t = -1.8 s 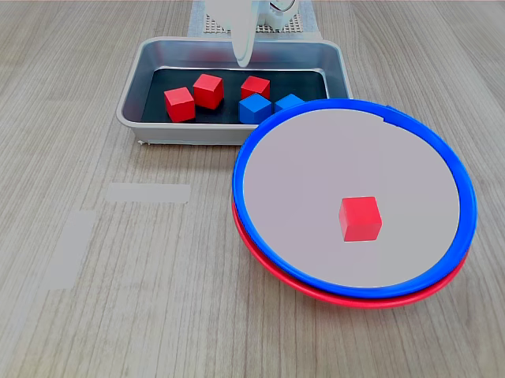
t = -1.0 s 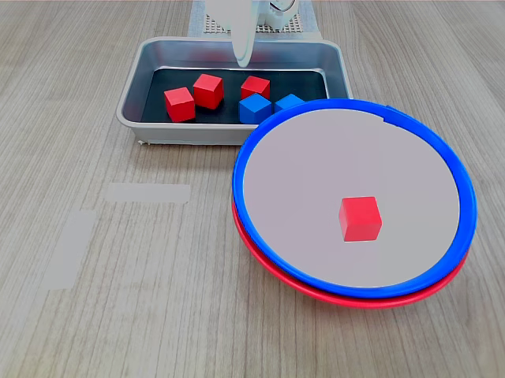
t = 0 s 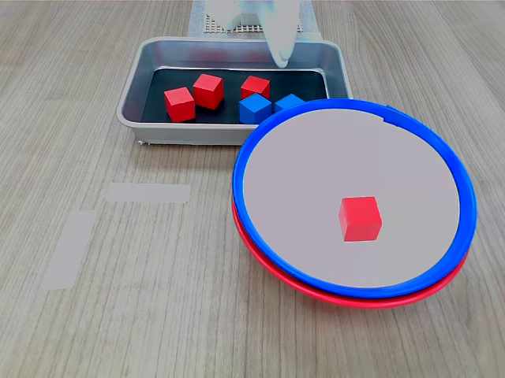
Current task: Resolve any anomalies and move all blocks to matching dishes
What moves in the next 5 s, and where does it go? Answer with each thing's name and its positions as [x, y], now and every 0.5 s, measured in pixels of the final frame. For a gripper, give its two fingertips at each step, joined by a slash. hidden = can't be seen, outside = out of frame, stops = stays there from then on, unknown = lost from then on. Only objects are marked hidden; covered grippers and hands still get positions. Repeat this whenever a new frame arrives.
blue-rimmed white dish: [354, 198] [354, 198] [354, 198] [360, 202] [385, 176] [378, 195] [380, 198] [380, 197] [377, 175] [375, 154] [334, 149]
red cube: [361, 219] [361, 219] [361, 219] [364, 223] [387, 199] [340, 227] [335, 227] [335, 224] [352, 213] [368, 201] [341, 200]
white robot gripper: [281, 66]/[285, 61] [312, 37]/[331, 28] [303, 109]/[331, 113] [306, 122]/[334, 131] [307, 96]/[330, 106] [273, 65]/[278, 68] [312, 87]/[338, 89] [339, 120]/[362, 131] [322, 98]/[343, 108] [305, 76]/[325, 86] [267, 71]/[281, 81]

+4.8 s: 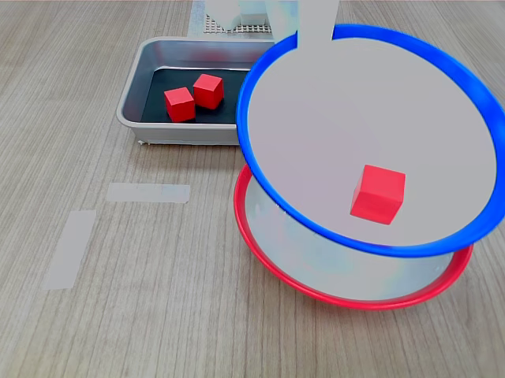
blue-rimmed white dish: [374, 141] [274, 161] [175, 182] [110, 202] [103, 220] [113, 231] stops
red cube: [378, 195] [286, 209] [194, 224] [134, 240] [127, 258] [134, 269] [135, 267] [134, 263] stops
white robot gripper: [294, 63]/[313, 72] [225, 84]/[233, 94] [157, 104]/[152, 115] [111, 122]/[99, 134] [105, 137]/[92, 150] [115, 150]/[103, 162] [119, 157]/[108, 169] [104, 145]/[91, 158] [87, 134]/[76, 143] [109, 150]/[98, 169] [132, 236]/[117, 283]

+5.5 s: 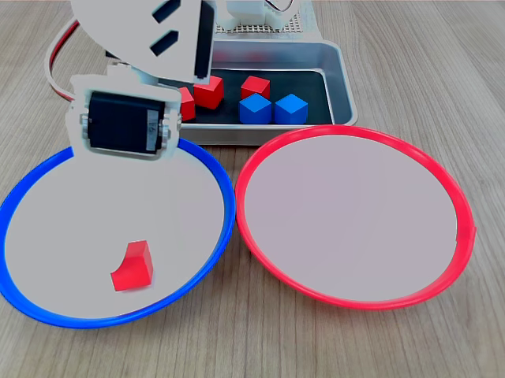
red cube: [130, 266] [209, 148] [345, 185] [335, 247] stops
blue cube: [291, 110] [291, 110] [291, 110] [291, 110] [291, 111] [291, 107] [285, 83] [179, 177] [95, 253] stops
white robot gripper: [129, 248]/[114, 271] [200, 128]/[196, 137] [318, 132]/[348, 141] [281, 105]/[321, 118] [268, 77]/[304, 92] [277, 99]/[307, 116] [275, 74]/[297, 98] [212, 106]/[227, 125] [167, 130]/[177, 144] [194, 120]/[208, 136] [221, 109]/[240, 128]

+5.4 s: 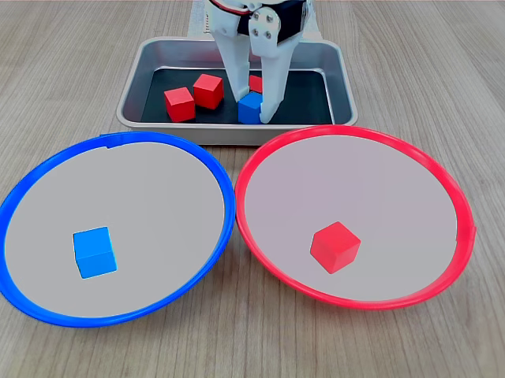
blue cube: [253, 109] [176, 158] [142, 221] [140, 250] stops
red cube: [256, 93] [256, 93] [256, 93] [256, 93] [256, 92] [256, 91] [256, 93] [290, 73] [361, 178] [362, 206] [364, 228]
white robot gripper: [242, 101]/[265, 122] [176, 150]/[178, 175] [157, 127]/[155, 146] [182, 93]/[182, 109] [215, 86]/[214, 103] [247, 79]/[245, 97] [254, 83]/[252, 103] [288, 66]/[287, 84] [346, 165]/[366, 189] [277, 104]/[287, 121] [220, 58]/[221, 71]

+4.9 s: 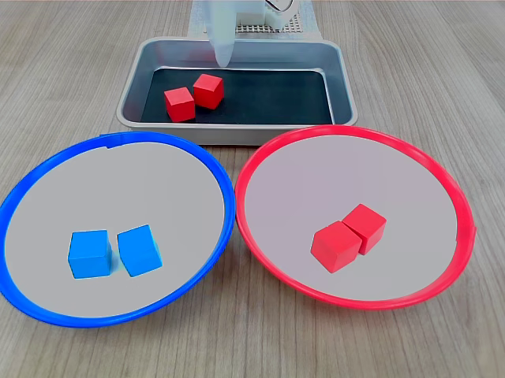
red cube: [335, 247] [335, 247] [335, 247] [338, 248] [344, 251] [350, 254] stops
red cube: [208, 91] [209, 90] [209, 90] [226, 110] [266, 158] [307, 205] [323, 224] [323, 224] [323, 224] [322, 226] [320, 232]
red cube: [180, 105] [180, 105] [180, 105] [180, 105] [180, 105] [180, 105] [180, 105] [180, 105] [181, 105] [249, 101] [351, 183]
white robot gripper: [221, 55]/[223, 67] [214, 68]/[213, 86] [209, 78]/[205, 100] [212, 78]/[209, 100] [221, 70]/[223, 90] [229, 62]/[238, 80] [189, 50]/[204, 70] [178, 79]/[194, 101] [170, 93]/[184, 117] [232, 87]/[255, 112] [309, 160]/[374, 182]

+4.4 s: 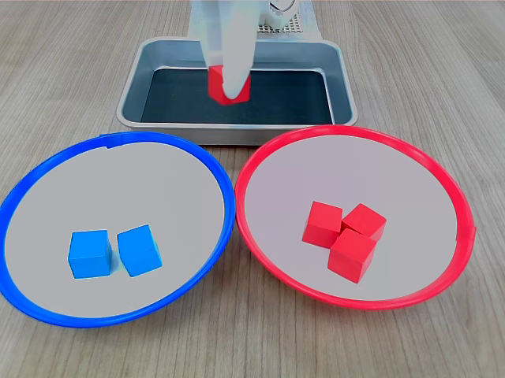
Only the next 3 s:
red cube: [229, 84] [331, 166] [363, 199] [366, 203] stops
white robot gripper: [216, 72]/[231, 98] [294, 145]/[350, 168] [303, 71]/[320, 80] [265, 50]/[266, 54] [252, 54]/[252, 57] [247, 59]/[246, 62] [244, 63]/[242, 66]

